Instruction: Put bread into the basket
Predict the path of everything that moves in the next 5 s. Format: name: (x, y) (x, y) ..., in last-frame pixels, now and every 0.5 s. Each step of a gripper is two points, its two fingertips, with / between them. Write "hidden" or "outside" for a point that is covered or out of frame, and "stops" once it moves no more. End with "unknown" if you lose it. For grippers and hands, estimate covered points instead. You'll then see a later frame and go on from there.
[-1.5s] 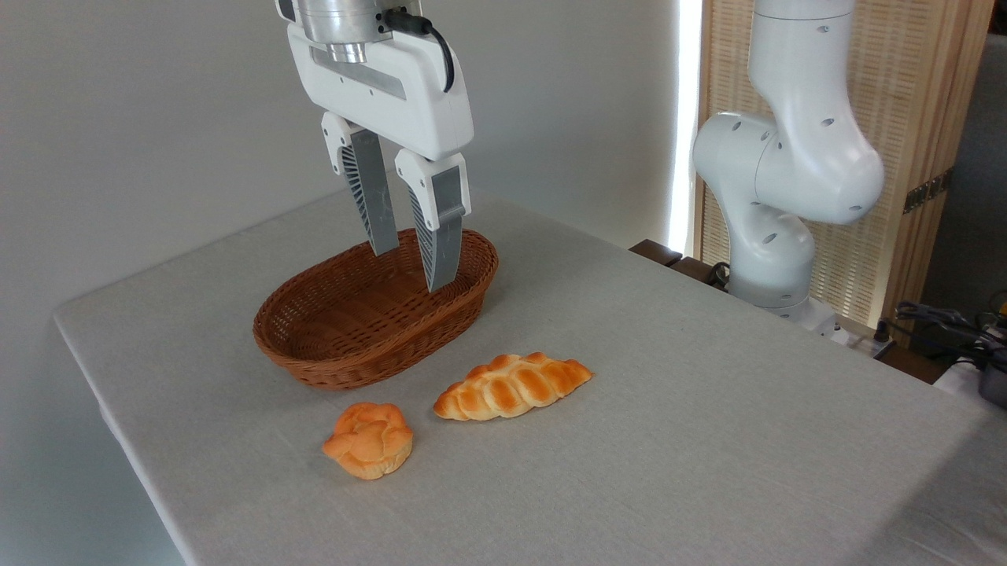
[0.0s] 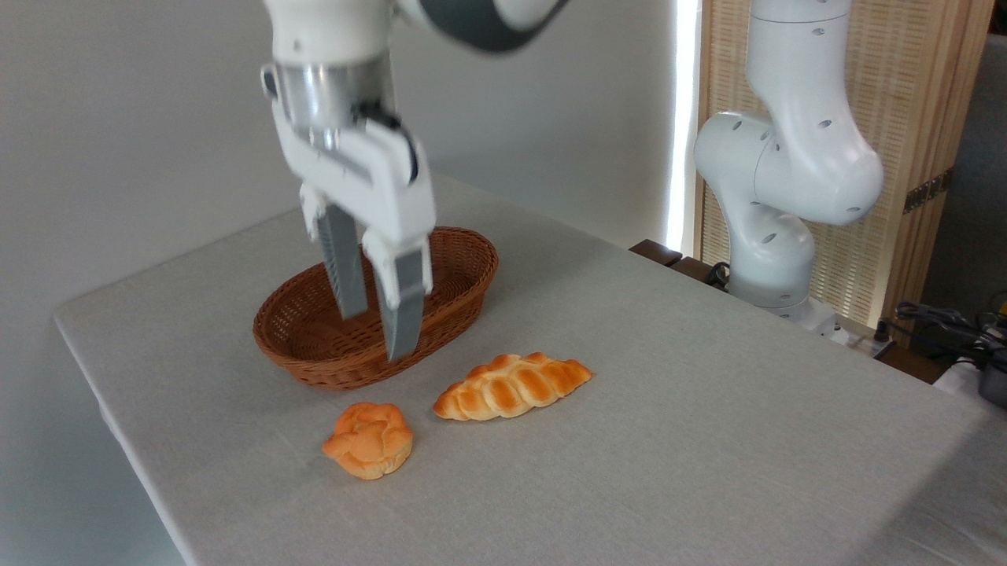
round orange bread roll: (370, 440) (370, 440) (370, 441) (370, 443) (373, 445) (372, 445) (371, 444) (371, 443) (348, 369) (329, 273) (317, 293)
robot gripper: (354, 314)/(403, 355) (342, 374)/(380, 417) (356, 395)/(390, 439) (365, 408)/(398, 450) (362, 418)/(392, 461) (362, 422)/(389, 458) (363, 426)/(386, 454) (365, 429)/(384, 450) (341, 352)/(362, 373) (323, 260)/(344, 277) (313, 285)/(331, 299)

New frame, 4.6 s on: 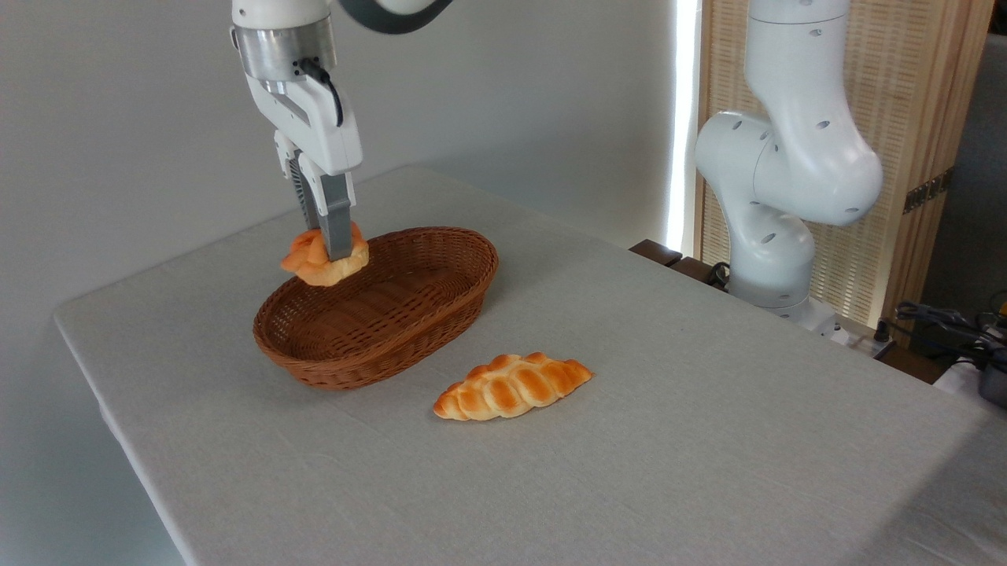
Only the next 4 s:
round orange bread roll: (326, 253) (315, 303) (325, 322) (326, 332) stops
robot gripper: (319, 242)/(340, 258) (312, 296)/(329, 310) (315, 302)/(335, 326) (304, 290)/(331, 326) (318, 269)/(353, 306) (352, 247)/(396, 283) (360, 248)/(408, 284) (368, 249)/(419, 286) (373, 250)/(426, 286)

